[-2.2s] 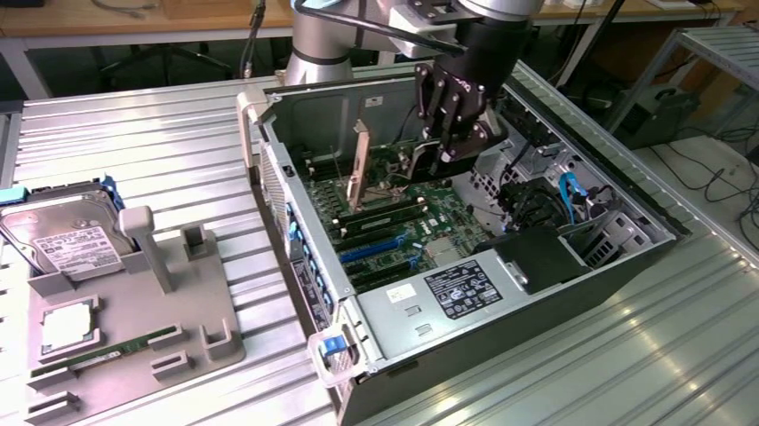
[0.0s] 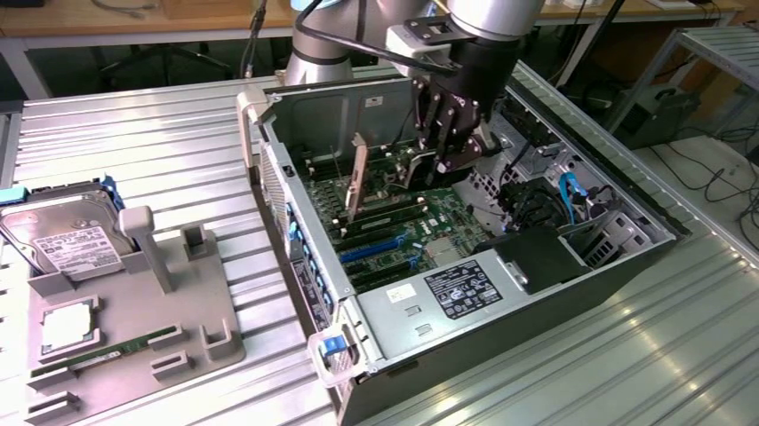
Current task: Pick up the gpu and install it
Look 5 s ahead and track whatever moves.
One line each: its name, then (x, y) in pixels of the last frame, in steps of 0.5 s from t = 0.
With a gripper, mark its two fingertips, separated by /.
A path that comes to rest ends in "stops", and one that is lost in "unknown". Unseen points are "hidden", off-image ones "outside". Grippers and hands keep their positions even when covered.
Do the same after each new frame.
graphics card with metal bracket: (420, 170) (415, 178) (410, 185) (404, 191) (401, 193) (398, 195) (395, 198) (391, 202) (385, 207) (380, 213) (377, 217)
gripper: (427, 171)/(434, 181) (425, 176)/(432, 186) (420, 184)/(427, 194) (415, 190)/(422, 200) (412, 191)/(419, 201) (412, 192)/(419, 202) (408, 195)/(414, 205) (404, 199)/(410, 209) (398, 206)/(404, 216) (395, 212)/(402, 222) (395, 214)/(401, 225)

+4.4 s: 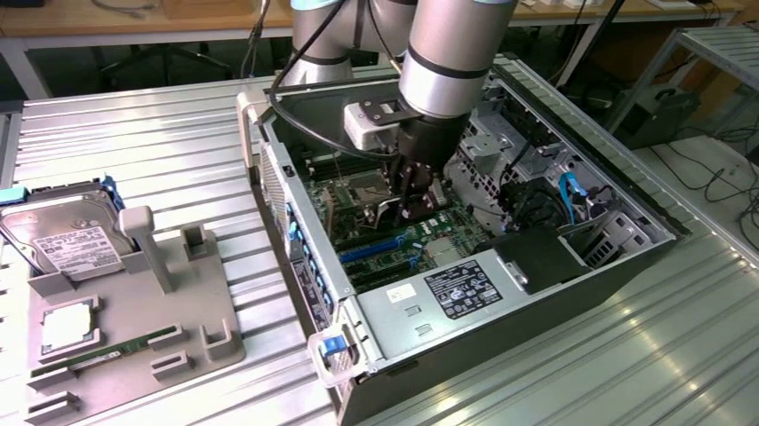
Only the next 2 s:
graphics card with metal bracket: (381, 212) (378, 216) (375, 220) (372, 224) (369, 228)
gripper: (396, 211)/(402, 221) (395, 214)/(401, 224) (394, 216)/(400, 227) (390, 220)/(396, 230) (388, 225)/(394, 235)

